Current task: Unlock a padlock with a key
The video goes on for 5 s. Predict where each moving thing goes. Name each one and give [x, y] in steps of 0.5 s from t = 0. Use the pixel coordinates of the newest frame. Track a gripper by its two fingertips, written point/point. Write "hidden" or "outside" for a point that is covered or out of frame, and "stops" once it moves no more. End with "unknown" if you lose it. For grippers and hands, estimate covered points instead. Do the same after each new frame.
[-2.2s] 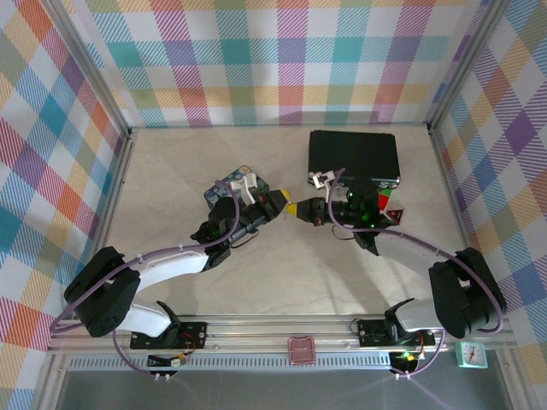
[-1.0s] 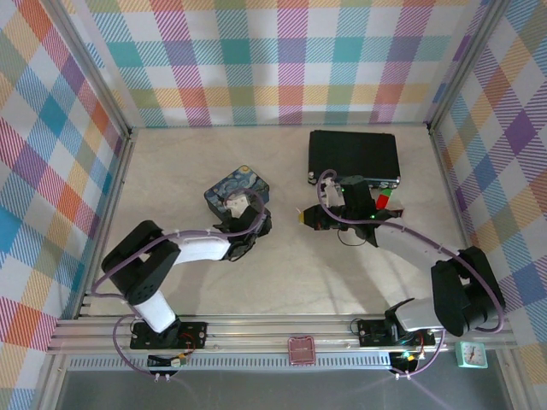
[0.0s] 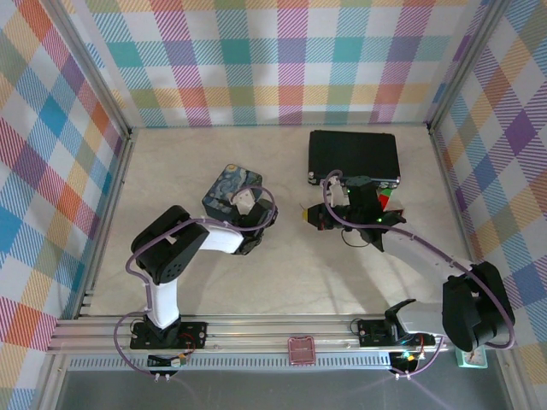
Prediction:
blue Starry Night tin box: [232, 192] [232, 192] [235, 192] [250, 189] [251, 189] [252, 188] [253, 186] [256, 184] [259, 190] stops
small silver keys on ring: [303, 212] [295, 220] [286, 228] [276, 232] [270, 224] [268, 222] [267, 220] [267, 217] stops
robot's left gripper: [255, 207]/[256, 207] [248, 207]/[249, 206] [251, 207]/[252, 205] [259, 200]/[260, 199] [259, 200]/[260, 199] [260, 200]/[261, 199] [262, 199]/[263, 198] [262, 198]/[263, 197] [265, 199]/[266, 198] [266, 202]/[266, 201] [265, 205]/[266, 204]
robot's right gripper: [306, 212]/[307, 212] [301, 218]/[301, 218] [286, 224]/[286, 224] [278, 228]/[278, 228] [271, 218]/[272, 218] [270, 216]/[270, 217] [268, 215]/[268, 215] [269, 210]/[269, 210] stops

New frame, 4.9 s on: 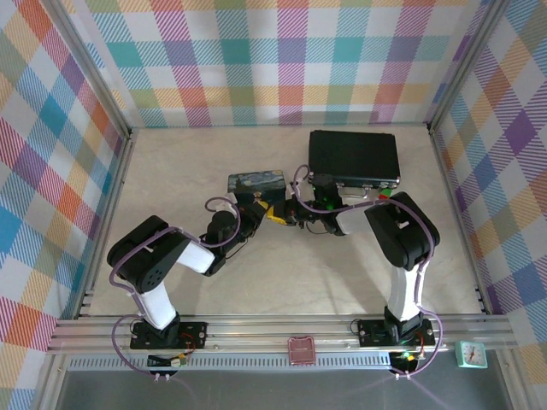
small black padlock: [259, 201] [266, 207] [267, 203] [267, 203] [267, 202] [266, 200] [262, 197] [258, 199] [265, 210] [263, 221] [264, 226]
small silver keys on ring: [268, 214] [276, 218] [277, 214] [276, 213] [276, 213] [275, 211] [272, 209] [271, 210] [276, 222] [277, 232] [275, 234]
robot's left gripper: [264, 205]/[265, 204] [268, 209]/[269, 208] [269, 205]/[270, 204] [270, 206]/[271, 205] [271, 205]/[271, 204] [270, 204]/[271, 203] [266, 197]/[267, 196] [265, 200]/[266, 199] [269, 212]/[270, 211] [265, 223]/[266, 222] [250, 225]/[263, 215]
robot's right gripper: [269, 210]/[270, 211] [289, 209]/[294, 212] [281, 211]/[285, 213] [277, 207]/[280, 208] [275, 209]/[279, 211] [278, 210]/[278, 210] [274, 201]/[274, 202] [274, 205]/[274, 206] [281, 209]/[286, 216] [292, 208]/[307, 215] [281, 193]/[296, 198]

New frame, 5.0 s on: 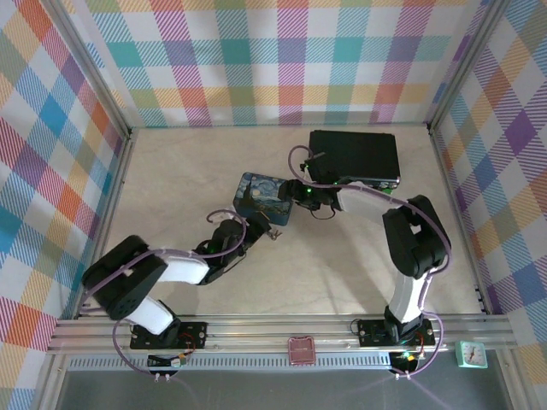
blue Starry Night tin box: [263, 198] [252, 193] [251, 193] [251, 192] [250, 192] [249, 190] [249, 190] [247, 188] stops
robot's left gripper: [252, 225]/[264, 215] [222, 226]/[237, 213] [206, 223]/[221, 207] [197, 207]/[211, 189] [202, 201]/[216, 185] [207, 192]/[221, 177] [212, 185]/[225, 171] [216, 191]/[229, 178] [218, 193]/[230, 180] stops
robot's right gripper: [281, 194]/[297, 198] [265, 175]/[278, 177] [272, 192]/[287, 184] [261, 238]/[272, 224] [257, 227]/[266, 214] [259, 219]/[262, 214] [258, 226]/[266, 214] [258, 217]/[258, 216] [260, 224]/[265, 217] [253, 218]/[263, 205] [252, 216]/[262, 206]

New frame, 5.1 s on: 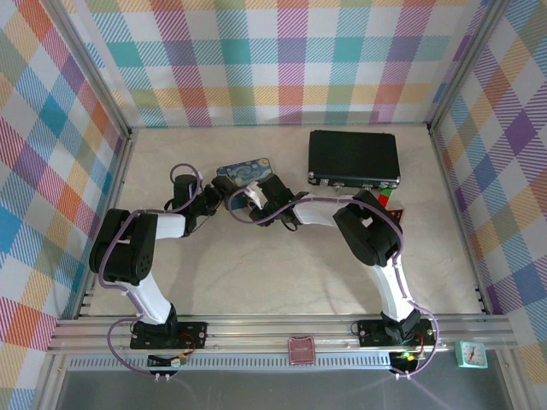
small silver keys on ring: hidden hidden [272, 216] [271, 215] [262, 219] [259, 220] stops
robot's left gripper: [219, 194]/[230, 181] [218, 186]/[231, 174] [221, 183]/[233, 173] [224, 175]/[236, 166] [204, 164]/[218, 152] [217, 204]/[225, 198] [231, 207]/[236, 202] [238, 202]/[242, 197] [243, 195]/[243, 195] stops
robot's right gripper: [255, 214]/[261, 207] [258, 214]/[262, 208] [255, 211]/[259, 205] [255, 206]/[259, 201] [247, 213]/[252, 209] [245, 215]/[249, 211] [243, 215]/[248, 212] [245, 213]/[249, 210] [247, 210]/[252, 207] [253, 201]/[264, 195] [263, 167]/[280, 165]

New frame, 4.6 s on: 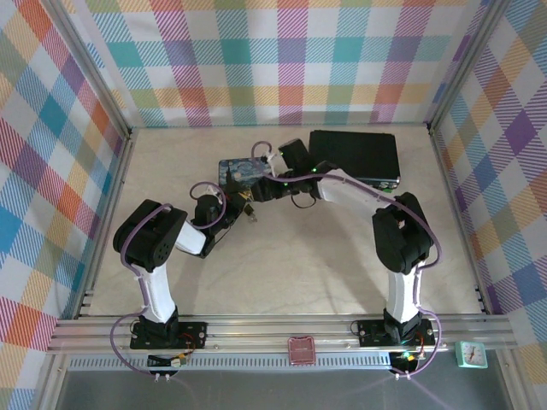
blue Starry Night tin box: [245, 180] [245, 180] [239, 181] [237, 181] [234, 182] stops
small black padlock: [248, 208] [248, 208] [242, 209] [236, 208] [230, 206] [221, 210] [227, 210] [267, 224] [311, 243] stops
small silver keys on ring: [252, 218] [256, 220] [253, 220] [248, 217] [242, 214] [235, 215] [237, 217] [272, 234] [310, 254] stops
robot's left gripper: [242, 195]/[243, 195] [240, 195]/[241, 195] [232, 197]/[232, 197] [222, 197]/[222, 197] [215, 198]/[216, 198] [206, 202]/[206, 201] [213, 195]/[213, 194] [275, 216]/[275, 216] [315, 231]/[315, 231] [287, 212]/[305, 212] [206, 182]/[228, 177]
robot's right gripper: [255, 191]/[268, 186] [262, 169]/[280, 168] [257, 177]/[272, 179] [259, 176]/[273, 181] [258, 176]/[272, 181] [257, 174]/[272, 180] [258, 174]/[278, 176] [301, 191]/[330, 188] [342, 192]/[373, 191] [356, 194]/[385, 195] [367, 197]/[395, 199]

